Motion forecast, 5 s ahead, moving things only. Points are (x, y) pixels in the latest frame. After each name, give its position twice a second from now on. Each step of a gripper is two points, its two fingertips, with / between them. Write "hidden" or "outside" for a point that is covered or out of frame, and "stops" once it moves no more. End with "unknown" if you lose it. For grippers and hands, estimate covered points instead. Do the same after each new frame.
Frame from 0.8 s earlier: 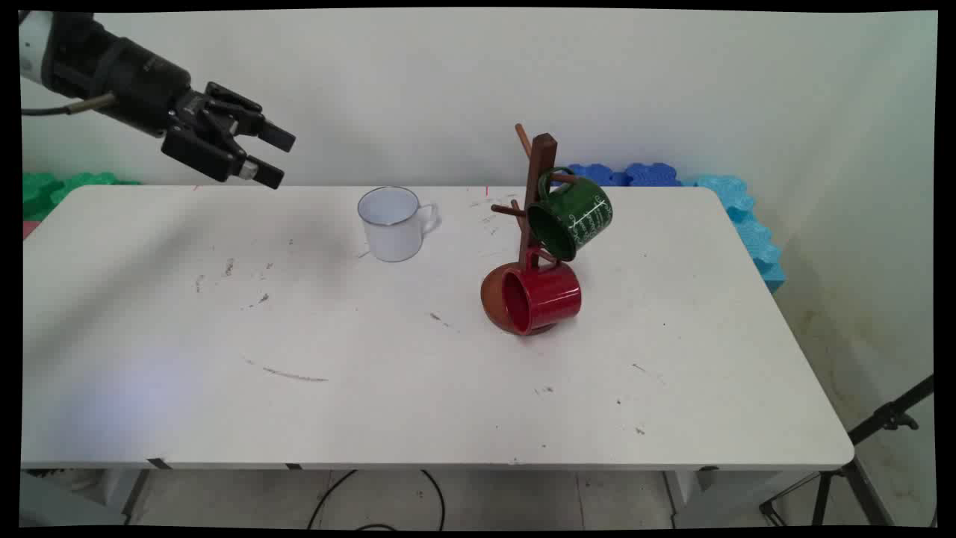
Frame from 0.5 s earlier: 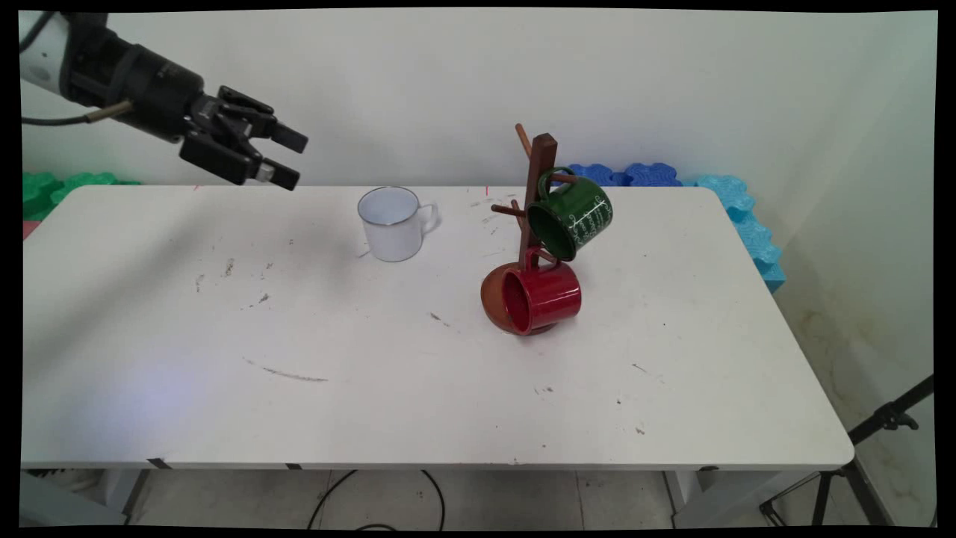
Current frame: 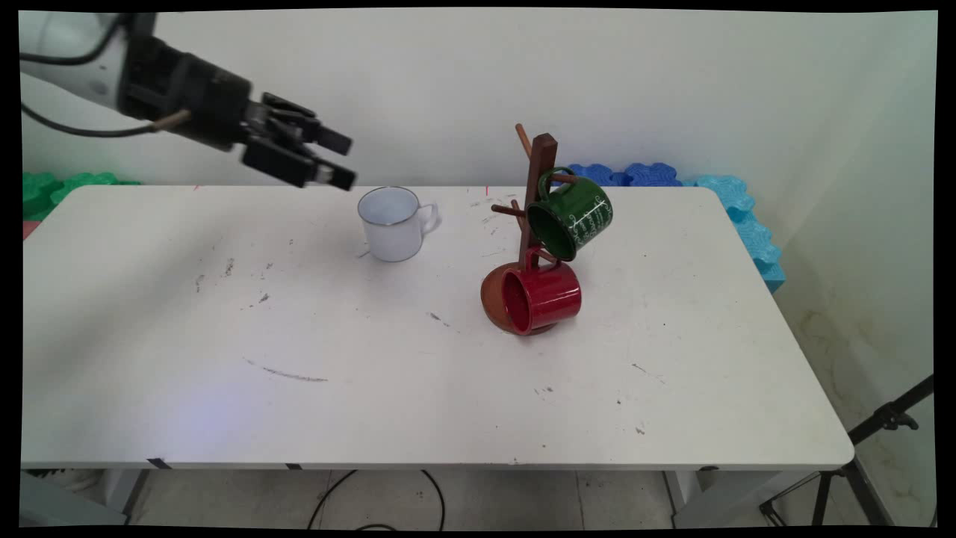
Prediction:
green mug with white lettering: (569, 215) (569, 215) (569, 215) (569, 215) (569, 215) (569, 215) (569, 215) (574, 214) (582, 213) (589, 212) (593, 215)
robot gripper: (353, 181)/(350, 146) (451, 213)/(429, 180) (514, 245)/(481, 212) (555, 262)/(520, 232) (581, 265)/(547, 239) (604, 261)/(567, 238) (627, 258)/(588, 238) (628, 252)/(597, 236) (622, 244)/(602, 235) (616, 238)/(607, 233) (620, 237)/(611, 232)

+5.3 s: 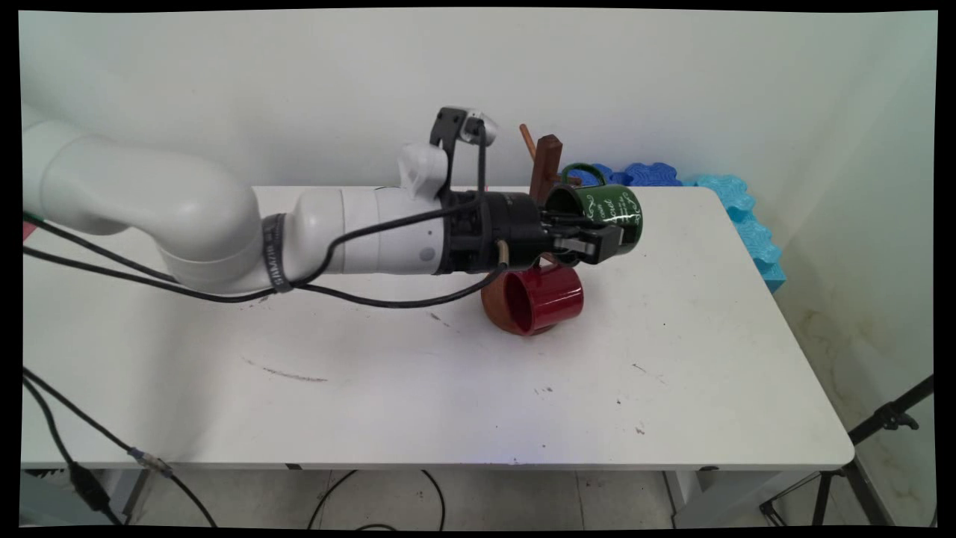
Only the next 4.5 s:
green mug with white lettering: (595, 215) (588, 211) (556, 211) (510, 220) (450, 249) (395, 278) (373, 300) (369, 312) (373, 308) (380, 297)
robot gripper: (621, 236)/(612, 232) (613, 232)/(605, 227) (577, 237)/(571, 231) (523, 253)/(519, 245) (453, 285)/(452, 277) (387, 316)/(388, 307) (361, 337)/(363, 328) (356, 344)/(357, 335) (359, 336)/(360, 327) (367, 324)/(369, 315)

